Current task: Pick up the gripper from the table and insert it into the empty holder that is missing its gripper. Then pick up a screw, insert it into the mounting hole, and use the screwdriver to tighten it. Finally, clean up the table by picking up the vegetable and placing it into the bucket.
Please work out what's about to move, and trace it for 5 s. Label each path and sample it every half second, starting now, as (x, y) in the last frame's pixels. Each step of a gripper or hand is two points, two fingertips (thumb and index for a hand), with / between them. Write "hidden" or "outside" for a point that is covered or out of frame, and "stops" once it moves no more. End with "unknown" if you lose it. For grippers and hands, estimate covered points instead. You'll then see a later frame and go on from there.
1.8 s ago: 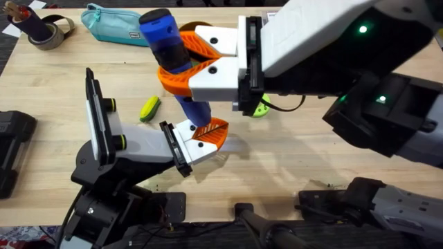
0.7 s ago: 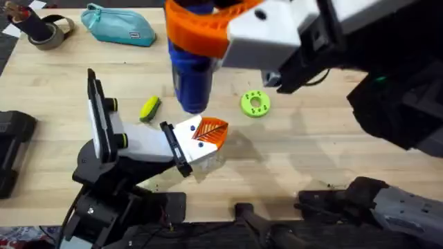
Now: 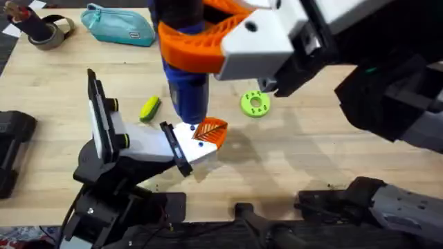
blue electric screwdriver: (181, 55) (190, 54) (184, 55) (181, 56) (178, 58) (176, 61) (176, 63) stops
robot's right gripper: (152, 20)/(152, 20) (167, 30)/(167, 30) (162, 39)/(162, 39) (163, 45)/(163, 45) (162, 50)/(162, 50) (159, 60)/(159, 60) (159, 65)/(159, 64) (158, 67)/(158, 67) stops

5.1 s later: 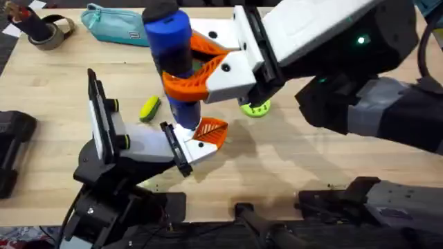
robot's right gripper: (157, 68)/(157, 68) (157, 69)/(157, 68) (157, 70)/(157, 70) (157, 71)/(157, 71) (157, 72)/(157, 72) (157, 72)/(157, 72) (156, 70)/(156, 70) (157, 71)/(157, 71) (158, 80)/(158, 80) stops

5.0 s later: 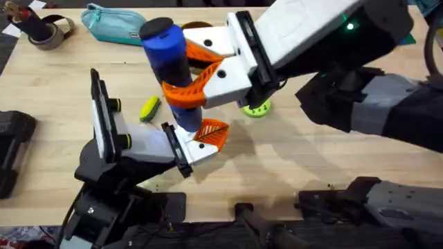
blue electric screwdriver: (173, 72) (175, 74) (174, 74) (173, 69) (172, 60) (171, 51) (174, 41) (179, 35) (175, 41) (159, 51) (156, 54)
robot's right gripper: (158, 82)/(158, 81) (158, 83)/(158, 83) (157, 85)/(157, 84) (155, 76)/(154, 75) (148, 33)/(147, 33) (147, 33)/(146, 33) (154, 16)/(154, 16) (155, 12)/(155, 12) (155, 29)/(155, 29) (138, 60)/(138, 60) (136, 56)/(136, 56)

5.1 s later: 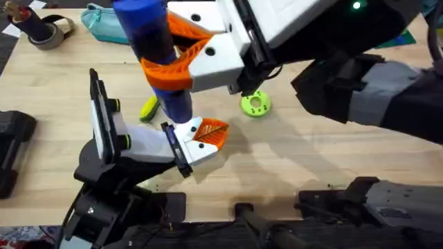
blue electric screwdriver: (156, 54) (164, 59) (173, 60) (174, 60) (173, 61) (170, 64) (168, 68) (167, 68) (169, 72) stops
robot's right gripper: (136, 55)/(135, 55) (145, 65)/(145, 65) (155, 64)/(155, 64) (156, 68)/(156, 68) (156, 69)/(156, 69) (152, 74)/(152, 74) (150, 77)/(150, 77) (148, 75)/(148, 75) (152, 81)/(151, 81) stops

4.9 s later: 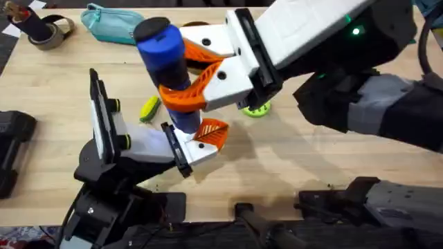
blue electric screwdriver: (170, 73) (172, 71) (174, 72) (174, 72) (175, 73) (176, 74) (176, 75) (177, 71) (180, 64) (188, 53) (204, 36)
robot's right gripper: (153, 82)/(153, 81) (155, 79)/(155, 79) (157, 80)/(157, 80) (157, 80)/(157, 80) (158, 81)/(158, 80) (158, 82)/(158, 82) (159, 83)/(159, 82) (159, 83)/(159, 82) (161, 78)/(161, 78) (163, 70)/(163, 70) (170, 24)/(170, 24)

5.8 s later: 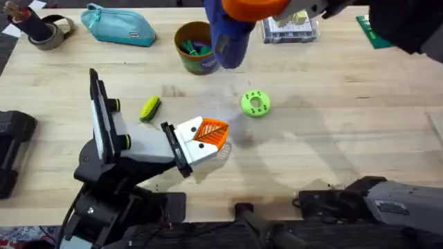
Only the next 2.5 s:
blue electric screwdriver: (230, 8) (232, 9) (234, 10) (257, 27) (253, 62) hidden
human hand: outside outside (255, 44)/(215, 25) (270, 71)/(234, 47) (265, 103)/(237, 85) outside

